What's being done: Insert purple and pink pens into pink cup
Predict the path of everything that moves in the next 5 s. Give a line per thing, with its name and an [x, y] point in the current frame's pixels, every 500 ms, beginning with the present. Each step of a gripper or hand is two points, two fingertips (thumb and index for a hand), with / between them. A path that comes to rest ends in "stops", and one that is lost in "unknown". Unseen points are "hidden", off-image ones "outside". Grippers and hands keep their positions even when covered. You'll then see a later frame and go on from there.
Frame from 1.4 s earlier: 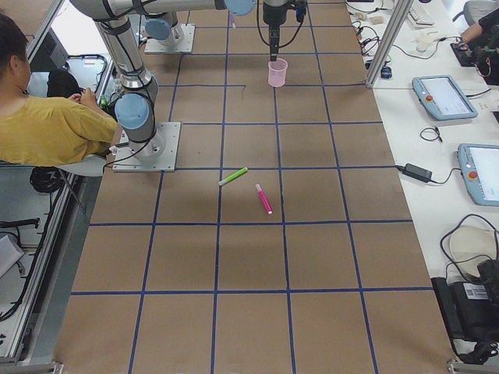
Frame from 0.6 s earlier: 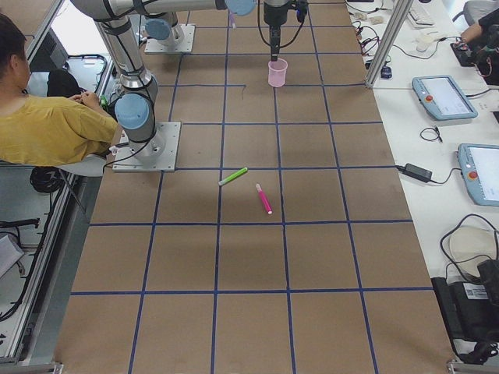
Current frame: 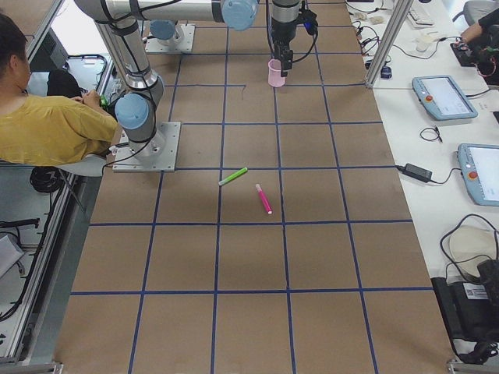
pink pen: [264, 199] [264, 199] [264, 199] [264, 199] [264, 199] [264, 199] [264, 199] [264, 199] [266, 198] [272, 192] [284, 154]
purple pen: hidden hidden hidden [233, 21] [233, 21] [233, 21] [233, 21] [233, 21] [235, 20] [238, 18] [244, 10]
robot's left gripper: outside outside outside [238, 4]/[227, 4] [238, 11]/[227, 12] [236, 15]/[225, 15] [234, 17]/[225, 17] [232, 18]/[227, 18] [232, 17]/[229, 17] [233, 15]/[231, 15] [240, 4]/[238, 4]
robot's right gripper: [278, 59]/[284, 75] [273, 93]/[289, 109] [274, 130]/[298, 141] [274, 167]/[300, 172] [270, 192]/[294, 188] [263, 206]/[283, 199] [259, 206]/[279, 199] [262, 205]/[275, 200] [267, 204]/[271, 202] [272, 197]/[276, 196] [282, 155]/[286, 154]

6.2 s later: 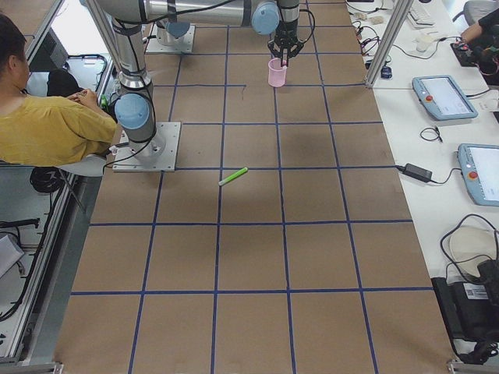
pink pen: [285, 58] [282, 57] [280, 55] [279, 58] [279, 63] [278, 67] [278, 70] stops
hand on the right: [80, 95]/[83, 90] [79, 95]/[82, 91] [78, 95]/[81, 92] [78, 95]/[80, 92] [79, 96]/[80, 92] [79, 96]/[80, 92] [79, 96]/[81, 92] [79, 96]/[81, 93] [79, 96]/[79, 93] [77, 97]/[76, 94] [76, 97]/[74, 95]
hand on the left: [77, 99]/[82, 94] [77, 99]/[82, 94] [76, 99]/[81, 94] [76, 99]/[81, 94] [76, 99]/[81, 94] [76, 99]/[81, 94] [75, 99]/[80, 95] [74, 98]/[80, 96] [72, 97]/[79, 92] [71, 96]/[77, 88] [70, 94]/[76, 84]
robot's left gripper: outside outside outside outside outside outside outside outside outside [252, 4]/[249, 5] [252, 17]/[249, 18]
robot's right gripper: [282, 65]/[286, 65] [282, 56]/[286, 56] [280, 56]/[283, 56] [278, 62]/[281, 62] [278, 64]/[281, 64] [278, 66]/[281, 66] [274, 65]/[286, 65] [279, 49]/[298, 51] [281, 35]/[294, 47] [270, 41]/[276, 56] [272, 44]/[276, 59]

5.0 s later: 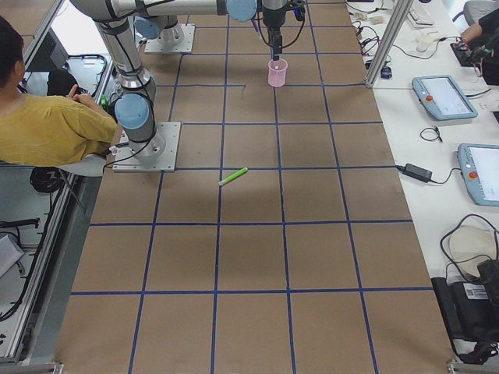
purple pen: [254, 24] [256, 33] [258, 37] [259, 38] [260, 39] [265, 42] [268, 46] [270, 50] [272, 54] [273, 59] [275, 64]
hand on the right: [76, 97]/[74, 95] [78, 97]/[74, 93] [83, 98]/[79, 94] [92, 101]/[89, 97] [100, 103]/[96, 99] [98, 101]/[95, 97] [96, 99]/[94, 95] [95, 97]/[95, 91] [94, 94]/[97, 86] [79, 84]/[80, 76] [46, 64]/[41, 57]
hand on the left: [70, 94]/[76, 84] [66, 88]/[74, 85] [68, 89]/[76, 88] [75, 94]/[81, 91] [81, 99]/[85, 93] [79, 96]/[82, 91] [72, 93]/[76, 88] [60, 89]/[65, 85] [48, 85]/[54, 83] [41, 83]/[48, 81] outside
robot's left gripper: [252, 17]/[249, 18] [252, 21]/[249, 23] [254, 22]/[251, 23] [256, 23]/[252, 24] [258, 23]/[254, 24] [263, 25]/[260, 26] [264, 30]/[261, 31] [268, 36]/[265, 37] [269, 39]/[266, 40] [269, 43]/[266, 43] [271, 44]/[262, 46]

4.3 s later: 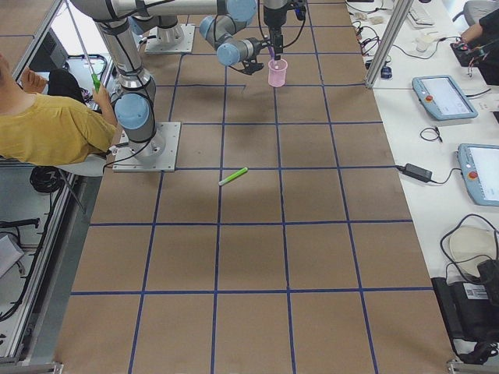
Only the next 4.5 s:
purple pen: [273, 57] [274, 62] [275, 67] [276, 70] stops
hand on the right: [94, 93]/[97, 84] [60, 73]/[58, 65] [27, 53]/[19, 47] [15, 47]/[3, 41] [21, 53]/[10, 48] [25, 55]/[16, 49] [27, 56]/[21, 51] outside outside outside
robot's left gripper: [269, 41]/[266, 42] [269, 44]/[265, 45] [272, 43]/[260, 46] [270, 34]/[257, 38] [264, 19]/[252, 23] [258, 5]/[247, 12] outside/[252, 7] outside outside outside

